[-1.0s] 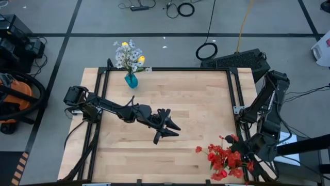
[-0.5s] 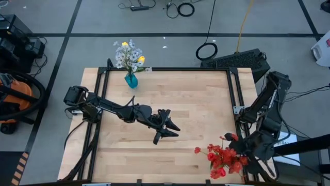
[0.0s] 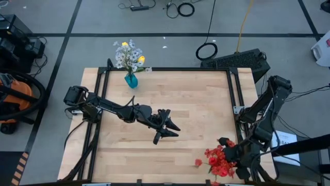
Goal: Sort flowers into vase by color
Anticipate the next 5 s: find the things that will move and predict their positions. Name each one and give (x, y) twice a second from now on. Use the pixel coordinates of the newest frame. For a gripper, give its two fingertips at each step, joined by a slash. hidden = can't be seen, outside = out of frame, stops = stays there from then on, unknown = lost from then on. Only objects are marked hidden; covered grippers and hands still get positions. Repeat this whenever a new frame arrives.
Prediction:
robot's left gripper: (180, 130)/(179, 135) (180, 130)/(179, 135) (180, 130)/(179, 135) (180, 130)/(179, 135) (180, 126)/(178, 131) (175, 112)/(175, 117) (149, 107)/(149, 112) (136, 105)/(135, 110) (130, 105)/(129, 109) stops
robot's right gripper: (221, 167)/(221, 166) (222, 167)/(221, 164) (232, 169)/(229, 163) (239, 154)/(237, 149) (221, 125)/(221, 125) (212, 125)/(212, 125) (204, 121)/(204, 121) (200, 114)/(200, 114) (199, 113)/(199, 113) (199, 113)/(199, 113) (198, 115)/(198, 115)

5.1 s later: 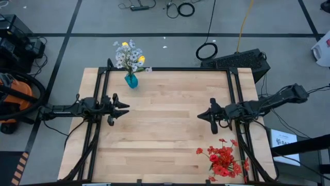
robot's right gripper: (197, 116)/(197, 116) (200, 111)/(200, 111) (205, 108)/(205, 108) stops

